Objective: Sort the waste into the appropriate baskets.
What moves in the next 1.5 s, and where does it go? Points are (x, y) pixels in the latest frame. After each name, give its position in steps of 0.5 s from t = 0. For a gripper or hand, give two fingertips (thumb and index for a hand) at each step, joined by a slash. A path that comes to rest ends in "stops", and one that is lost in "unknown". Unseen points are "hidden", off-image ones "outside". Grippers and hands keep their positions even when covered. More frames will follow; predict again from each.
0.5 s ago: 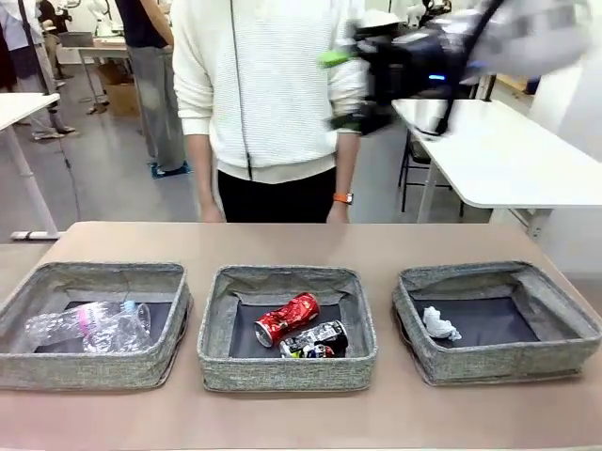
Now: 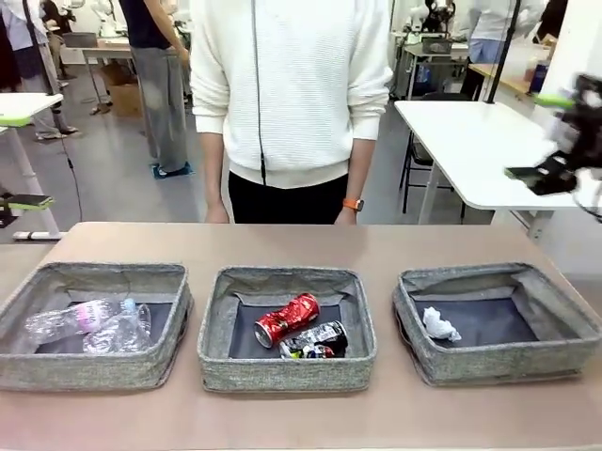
human hand on the left: (229, 234)/(221, 248) (252, 234)/(245, 248) stops
human hand on the right: (334, 236)/(339, 250) (350, 236)/(355, 250) stops
robot's right gripper: (490, 162)/(516, 94) (574, 220)/(595, 157) (582, 213)/outside (582, 214)/outside

